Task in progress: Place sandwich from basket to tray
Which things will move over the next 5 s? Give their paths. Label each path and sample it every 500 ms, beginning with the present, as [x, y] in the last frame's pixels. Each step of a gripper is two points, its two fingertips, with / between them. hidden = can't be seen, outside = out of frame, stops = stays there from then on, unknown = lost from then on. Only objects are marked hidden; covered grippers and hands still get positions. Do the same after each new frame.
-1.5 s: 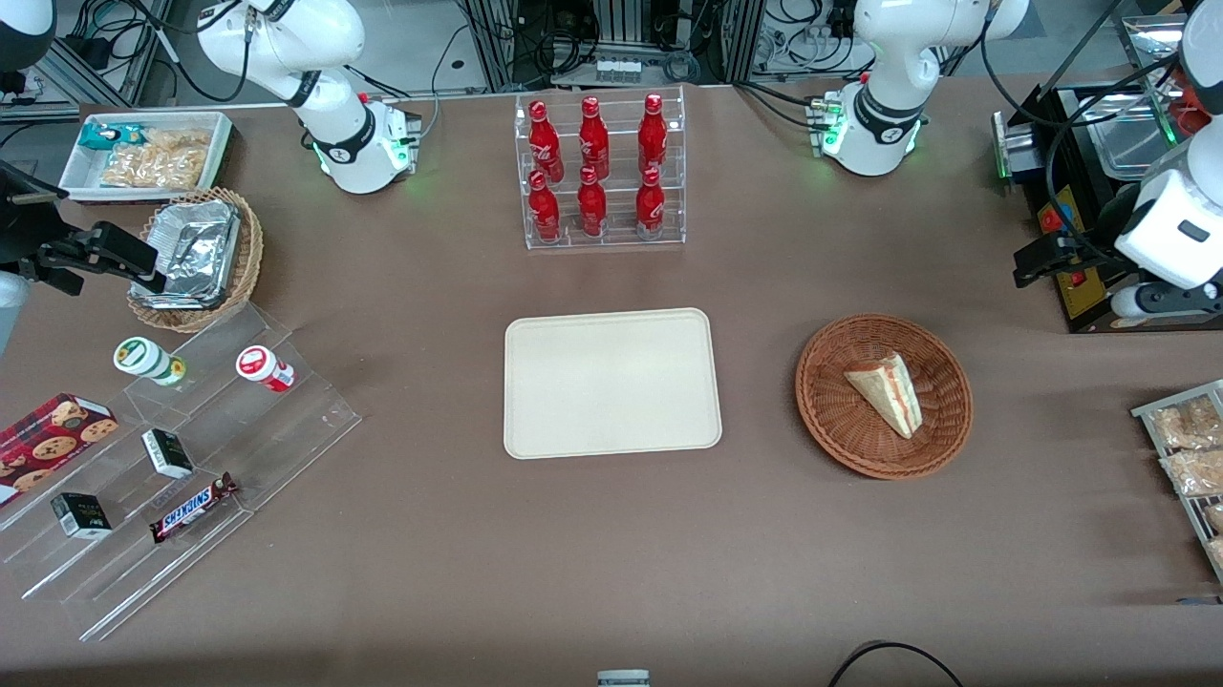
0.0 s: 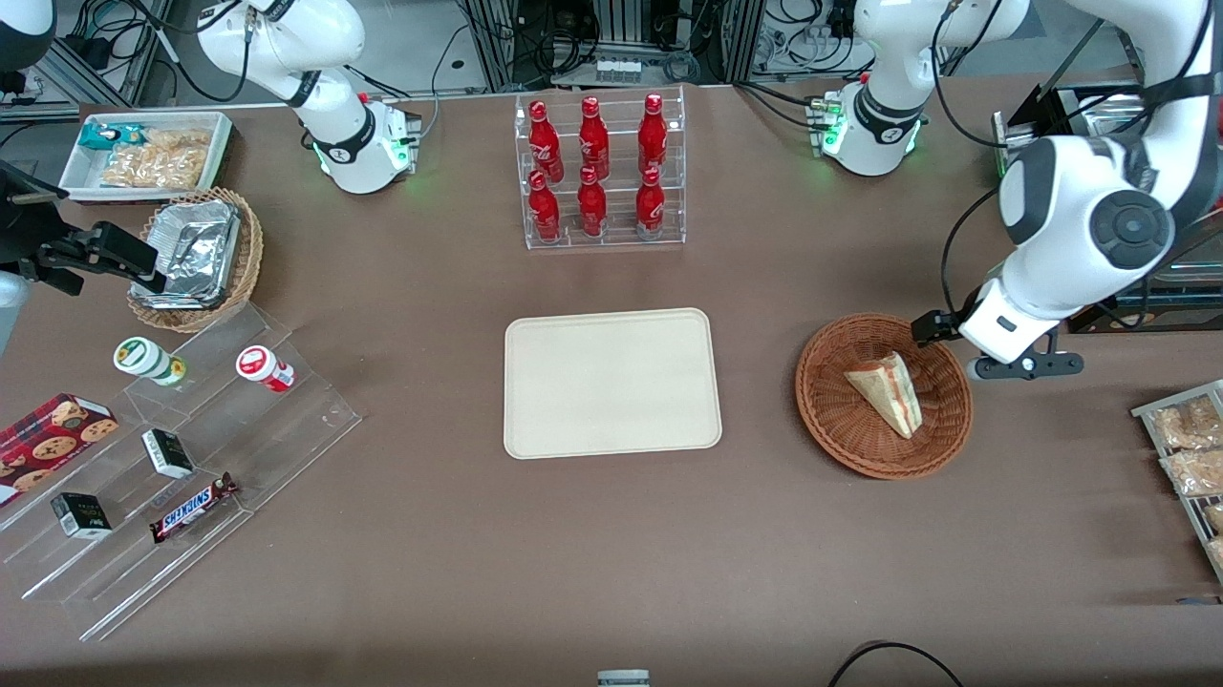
wrapped triangular sandwich: [887, 391] [887, 391] [887, 391] [887, 391] [887, 391] [887, 391] [891, 393] [837, 383] [764, 390] [698, 395] [633, 395]
gripper: [924, 341]/[985, 337] [909, 356]/[962, 340] [890, 375]/[931, 345] [879, 384]/[913, 349] [872, 387]/[905, 353] [877, 383]/[894, 365] [886, 378]/[896, 369] [840, 358]/[850, 354] [762, 363]/[772, 361] [691, 373]/[700, 371] [629, 367]/[637, 365]

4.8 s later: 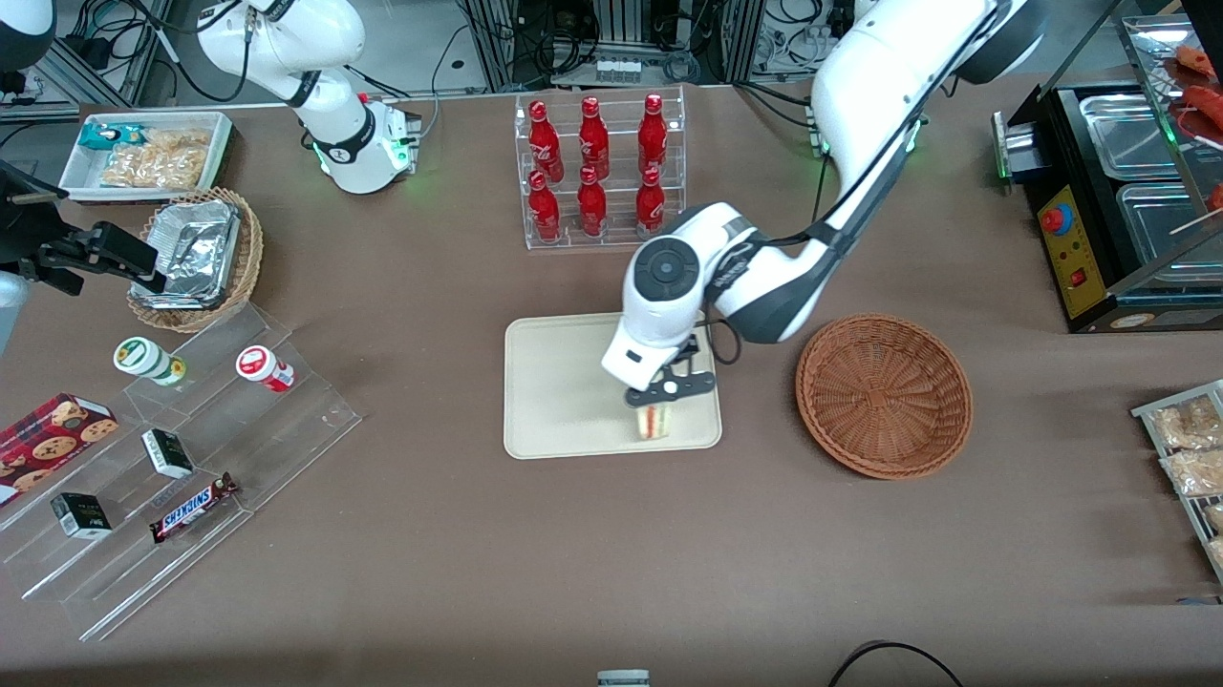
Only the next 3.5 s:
wrapped triangular sandwich: [652, 399] [612, 386] stops
gripper: [648, 370]/[656, 368] [606, 360]/[614, 358] [596, 362]/[618, 357] [584, 365]/[636, 352] [647, 363]/[701, 341] [756, 369]/[812, 347] [834, 351]/[896, 335] [897, 310]/[964, 301]

